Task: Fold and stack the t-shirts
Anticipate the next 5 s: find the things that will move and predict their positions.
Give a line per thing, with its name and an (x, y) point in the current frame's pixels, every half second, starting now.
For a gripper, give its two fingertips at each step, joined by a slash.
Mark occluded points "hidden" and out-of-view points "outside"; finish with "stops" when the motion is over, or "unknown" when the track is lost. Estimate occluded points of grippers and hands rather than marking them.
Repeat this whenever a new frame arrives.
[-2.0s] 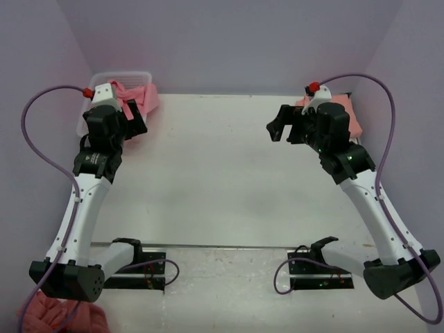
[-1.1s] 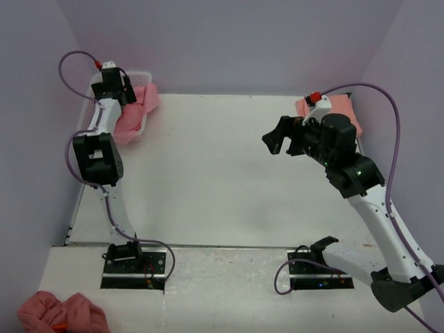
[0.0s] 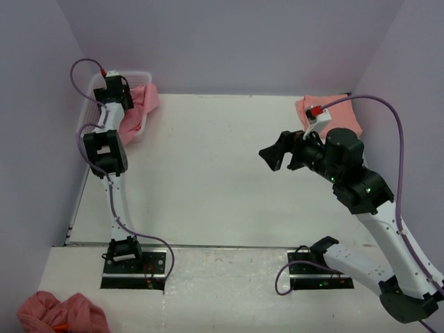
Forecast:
pink t-shirt: (128, 110) (128, 110) (129, 106) (136, 90) (163, 84) (163, 160) (198, 165) (249, 136) (251, 150) (221, 185) (214, 177)
robot's left gripper: (105, 110)/(124, 106) (112, 114)/(118, 113) (117, 105)/(117, 105) (122, 24)/(122, 24) outside (165, 98)/(165, 98) (205, 136)/(206, 136) (252, 113)/(252, 114) (221, 112)/(221, 113) (195, 148)/(195, 148) (186, 132)/(186, 132)
robot's right gripper: (261, 151)/(283, 145) (262, 153)/(284, 146) (251, 167)/(272, 162) (251, 166)/(274, 163) (248, 147)/(273, 148) (283, 136)/(283, 136) (283, 134)/(283, 134) (295, 135)/(295, 135) (295, 135)/(295, 135) (268, 145)/(269, 145) (243, 197)/(257, 196)

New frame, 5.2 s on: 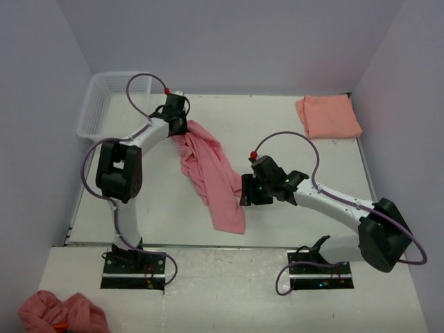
pink t-shirt: (212, 175) (209, 171) (209, 171) (209, 171) (207, 165) (201, 145) (221, 133) (239, 154) (228, 164) (222, 158) (221, 159)
robot's left gripper: (182, 131)/(182, 131) (176, 131)/(176, 131) (176, 132)/(177, 132) (177, 132)/(178, 132) (177, 134)/(177, 134) (163, 101)/(163, 101) (158, 101)/(159, 101) (156, 116)/(156, 116) (179, 138)/(180, 137) (163, 133)/(187, 131) (201, 156)/(223, 162)
robot's right gripper: (241, 203)/(253, 202) (241, 219)/(252, 218) (237, 222)/(246, 222) (234, 225)/(242, 226) (244, 220)/(244, 220) (266, 149)/(266, 149) (313, 114)/(313, 114) (365, 111)/(365, 111) (299, 114)/(299, 114) (282, 110)/(282, 110) (274, 109)/(282, 108)

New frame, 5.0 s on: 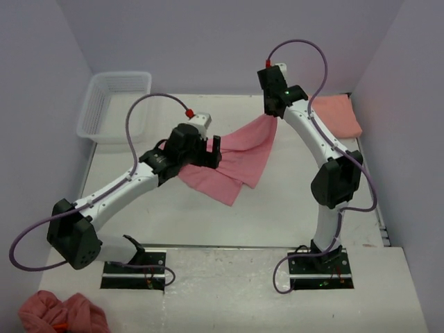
pink t-shirt: (221, 159) (221, 158) (221, 158) (221, 158) (221, 161) (221, 162) (221, 163) (213, 168) (220, 175) (232, 174) (243, 168)
robot's left gripper: (198, 151)/(220, 156) (215, 187)/(234, 195) (221, 193)/(238, 202) (226, 195)/(231, 198) (216, 194)/(216, 194) (214, 193)/(214, 193) (213, 194)/(213, 194) (202, 195)/(202, 195) (182, 199)/(182, 199) (178, 195)/(178, 195) (178, 196)/(178, 196)
robot's right gripper: (276, 109)/(279, 109) (276, 107)/(301, 107) (284, 115)/(311, 118) (278, 131)/(304, 134) (261, 170)/(272, 170) (242, 191)/(259, 189) (244, 190)/(247, 190) (250, 177)/(250, 177) (260, 166)/(260, 166) (278, 154)/(278, 154) (283, 117)/(283, 117)

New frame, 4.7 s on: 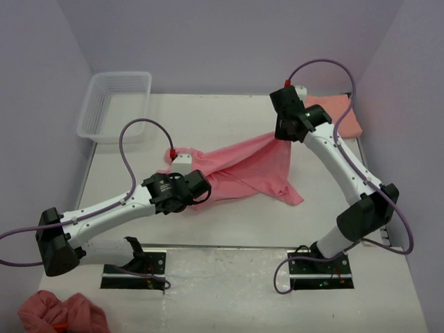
pink t-shirt: (237, 172) (247, 166) (248, 160) (246, 162) (244, 167) stops
robot's left gripper: (178, 195)/(178, 195) (174, 196)/(174, 196) (165, 190)/(165, 190) (169, 189)/(169, 189) (172, 191)/(179, 191) (177, 189)/(178, 189) (180, 186)/(180, 186) (183, 180)/(183, 180) stops
robot's right gripper: (285, 135)/(285, 135) (281, 115)/(281, 115) (290, 96)/(290, 96) (290, 95)/(290, 95) (268, 112)/(288, 110) (282, 127)/(303, 128) (284, 149)/(305, 151) (287, 167)/(302, 171) (285, 171)/(296, 176) (288, 172)/(301, 180) (287, 168)/(299, 176)

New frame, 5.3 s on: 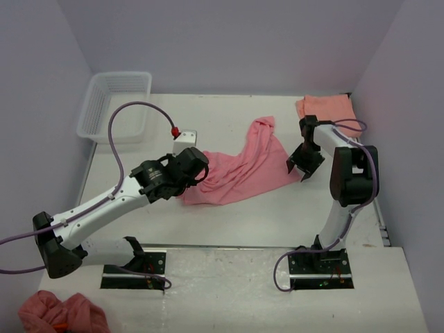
pink t-shirt: (243, 169) (243, 168) (243, 168) (243, 168) (240, 172) (235, 179) (233, 189) (234, 194) stops
robot's right gripper: (291, 173)/(302, 181) (296, 179)/(297, 179) (291, 176)/(291, 176) (283, 168)/(283, 168) (264, 174)/(264, 174) (252, 189)/(252, 189) (236, 203)/(236, 203) (240, 198)/(260, 199) (259, 229)/(273, 231) (251, 232)/(266, 235) (257, 233)/(276, 236)

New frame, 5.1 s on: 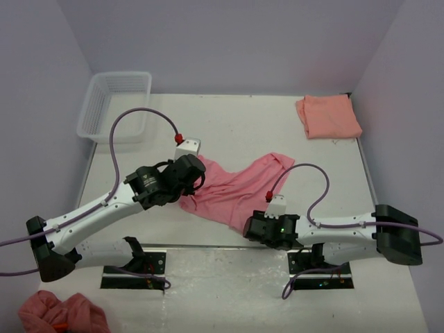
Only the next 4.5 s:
pink t-shirt: (234, 193) (234, 193) (234, 193) (234, 193) (234, 192) (232, 186) (223, 161) (221, 137) (225, 138) (227, 170)
robot's left gripper: (188, 181)/(188, 181) (188, 183)/(188, 183) (187, 183)/(187, 183) (185, 183)/(185, 183) (185, 183)/(185, 183) (184, 164)/(184, 164) (166, 130)/(166, 130) (107, 72)/(107, 72) (101, 74)/(101, 74) (74, 74)/(74, 74)
robot's right gripper: (253, 233)/(270, 235) (242, 233)/(259, 234) (244, 233)/(256, 235) (248, 236)/(257, 238) (254, 239)/(254, 239) (268, 194)/(268, 194) (308, 117)/(308, 117) (345, 70)/(345, 70) (382, 92)/(382, 92) (386, 95)/(386, 95)

